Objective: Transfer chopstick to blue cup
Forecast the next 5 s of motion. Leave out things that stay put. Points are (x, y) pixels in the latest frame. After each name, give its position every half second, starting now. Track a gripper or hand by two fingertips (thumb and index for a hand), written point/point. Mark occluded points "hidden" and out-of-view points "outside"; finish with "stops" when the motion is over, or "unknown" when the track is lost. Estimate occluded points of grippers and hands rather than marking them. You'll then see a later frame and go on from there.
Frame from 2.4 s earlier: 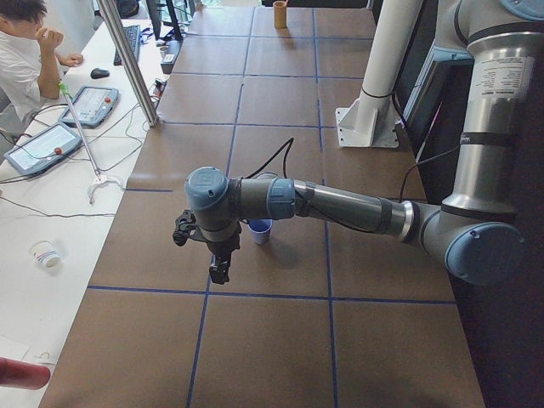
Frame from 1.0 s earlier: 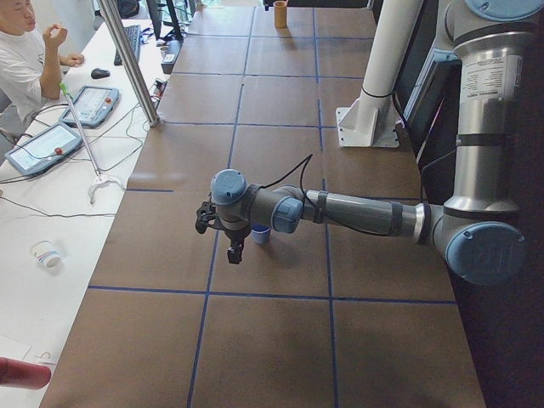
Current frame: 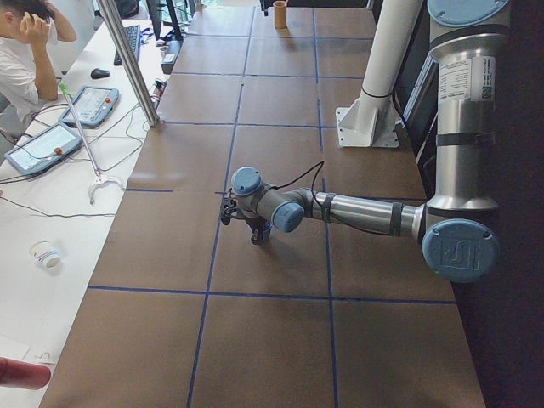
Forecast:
blue cup: (261, 230) (253, 204) (252, 174) (265, 135) (272, 119) (275, 116) stops
hand on the left: (23, 20)/(27, 13) (23, 23)/(28, 16) (22, 25)/(26, 17) (17, 25)/(18, 13) (13, 26)/(14, 13) (11, 27)/(13, 15) (11, 28)/(13, 16) (13, 28)/(16, 17) (14, 27)/(19, 16) (16, 24)/(21, 13) (18, 21)/(24, 10)
hand on the right: (45, 10)/(40, 3) (46, 12)/(40, 4) (51, 16)/(47, 8) (66, 25)/(69, 17) (70, 29)/(76, 21) (69, 31)/(75, 23) (68, 32)/(74, 25) (67, 35)/(73, 27) (64, 32)/(68, 25) (56, 22)/(55, 16) (47, 12)/(42, 6)
robot's left gripper: (261, 244)/(263, 222) (260, 230)/(261, 228) (248, 172)/(248, 171) (267, 133)/(267, 132) (281, 121)/(281, 121) (282, 120)/(282, 119) (281, 119)/(281, 117) (271, 115)/(269, 103) (265, 118)/(263, 101) stops
robot's right gripper: (268, 13)/(265, 8) (268, 13)/(265, 8) (269, 14)/(266, 9) (269, 14)/(266, 10) (269, 15)/(267, 10) (269, 15)/(267, 10) (269, 15)/(267, 10) (271, 8)/(269, 2) outside outside outside

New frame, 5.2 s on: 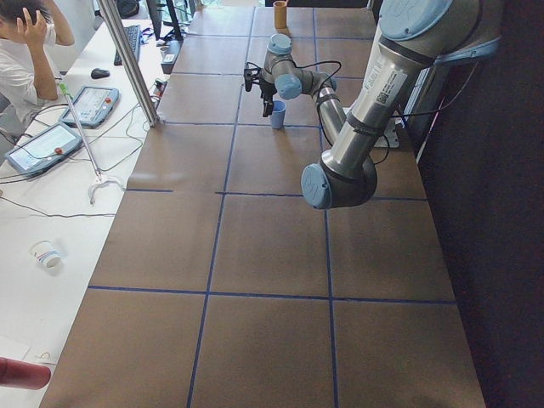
hand on the left: (19, 20)/(25, 8) (16, 19)/(23, 7) (27, 19)/(34, 10) (47, 19)/(54, 14) (59, 20)/(67, 18) (59, 22)/(67, 21) (58, 24)/(67, 24) (57, 26)/(67, 27) stops
hand on the right: (44, 8)/(37, 3) (44, 11)/(37, 5) (49, 13)/(46, 6) (60, 15)/(61, 5) (66, 18)/(69, 7) (63, 21)/(64, 13) (61, 25)/(60, 18) (60, 28)/(56, 22) stops
robot's left gripper: (265, 117)/(263, 99) (266, 115)/(264, 97) (267, 113)/(265, 96) (268, 113)/(266, 95) (268, 114)/(265, 96) (267, 113)/(265, 96) (261, 116)/(259, 97) (256, 119)/(254, 100) stops
robot's right gripper: outside outside (290, 0)/outside outside outside outside (269, 22)/(269, 22) (271, 52)/(271, 53) (277, 62)/(277, 62) (282, 75)/(282, 75) (280, 81)/(281, 79)

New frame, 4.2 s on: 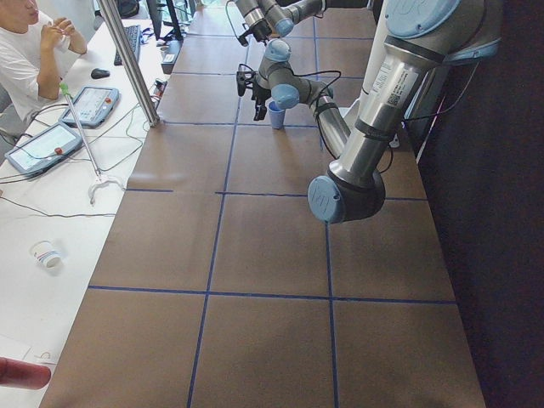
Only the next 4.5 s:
robot's left gripper: (256, 120)/(254, 101) (257, 122)/(254, 103) (251, 122)/(248, 103) (227, 150)/(228, 131) (208, 208)/(215, 187) (205, 278)/(217, 251) (222, 309)/(233, 280) (219, 309)/(227, 277) (221, 307)/(226, 274) (228, 301)/(232, 268)
robot's right gripper: (281, 67)/(281, 67) (282, 80)/(282, 80) (276, 75)/(276, 72) (260, 52)/(262, 45) (258, 23)/(258, 15) (266, 2)/outside outside outside outside outside

